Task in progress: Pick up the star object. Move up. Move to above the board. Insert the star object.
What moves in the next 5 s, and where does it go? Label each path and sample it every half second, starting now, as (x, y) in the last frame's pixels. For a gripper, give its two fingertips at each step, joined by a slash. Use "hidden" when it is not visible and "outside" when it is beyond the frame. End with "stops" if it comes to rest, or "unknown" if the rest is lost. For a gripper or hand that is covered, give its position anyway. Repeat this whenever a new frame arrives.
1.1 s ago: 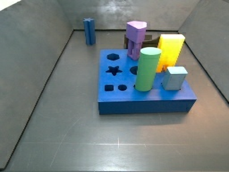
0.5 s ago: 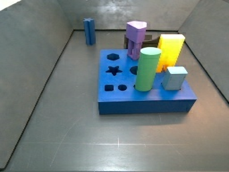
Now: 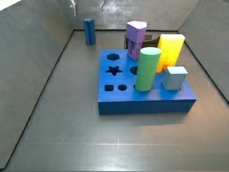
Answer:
blue star peg: (90, 32) (90, 32) (89, 31) (87, 31) (87, 32) (86, 29) (85, 20) (80, 13) (76, 3) hidden hidden
gripper: (100, 17)/(79, 16) (99, 24)/(78, 23) (99, 27)/(78, 26) (94, 27)/(85, 27) (92, 27)/(83, 26) (92, 26)/(83, 26) (91, 15)/(81, 15) (86, 7)/(76, 7) outside outside outside

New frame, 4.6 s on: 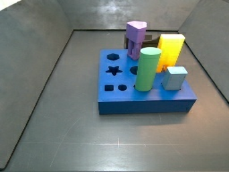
blue star peg: hidden hidden hidden (108, 1) (111, 4) (116, 17) (116, 35) (117, 46) (116, 54) (115, 55) (114, 55)
gripper: outside outside outside outside outside (128, 8)/(110, 6) (127, 30)/(112, 28) (128, 41)/(114, 40) (126, 48)/(111, 46) (124, 48)/(110, 47) (123, 48)/(109, 47)

